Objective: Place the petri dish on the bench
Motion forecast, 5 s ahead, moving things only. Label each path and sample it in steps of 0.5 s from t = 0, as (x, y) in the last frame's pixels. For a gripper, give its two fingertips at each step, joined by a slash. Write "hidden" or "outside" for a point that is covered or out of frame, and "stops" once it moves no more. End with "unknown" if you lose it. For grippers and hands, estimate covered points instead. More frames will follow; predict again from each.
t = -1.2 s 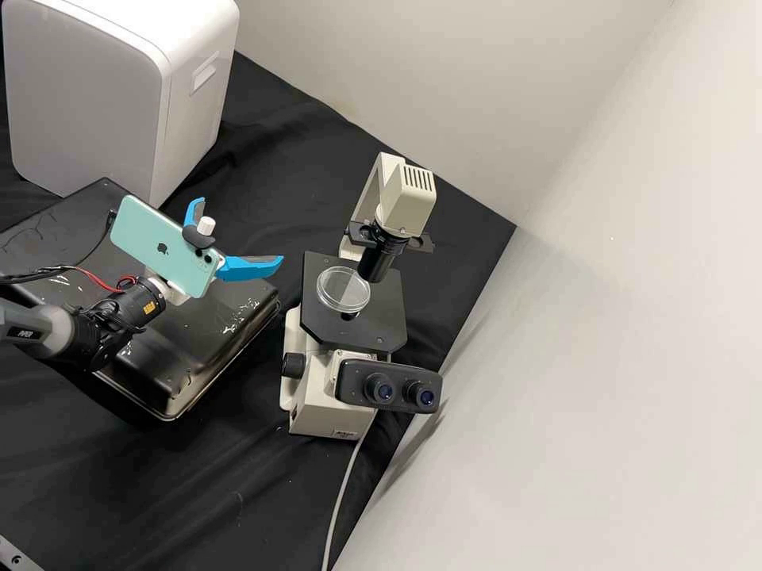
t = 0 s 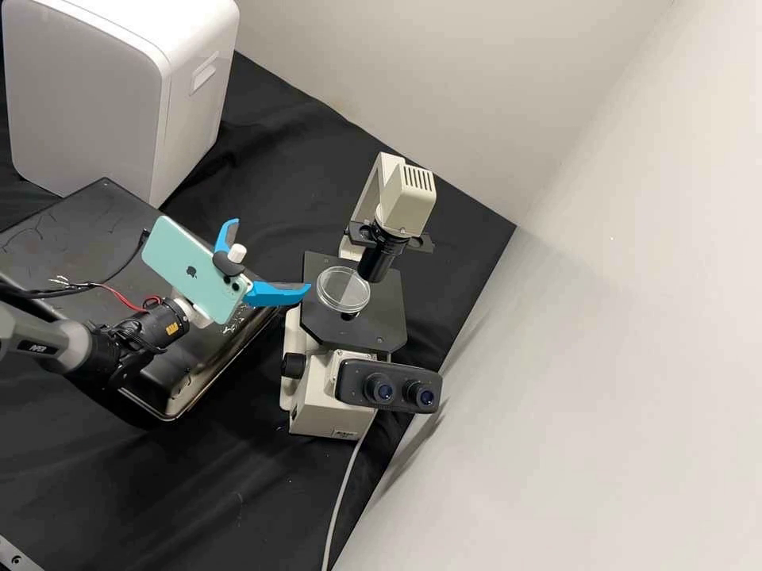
clear petri dish: (343, 289) (343, 289) (343, 289) (343, 289) (343, 289) (343, 289) (343, 287) (342, 283) (320, 279) (296, 274) (280, 270)
blue gripper: (238, 219)/(312, 284) (274, 241)/(339, 312) (290, 245)/(353, 316) (307, 243)/(369, 311) (314, 242)/(375, 309) (320, 242)/(381, 307) (329, 246)/(379, 300) (334, 248)/(377, 294) (313, 244)/(355, 289) (288, 239)/(331, 283) (272, 236)/(314, 280)

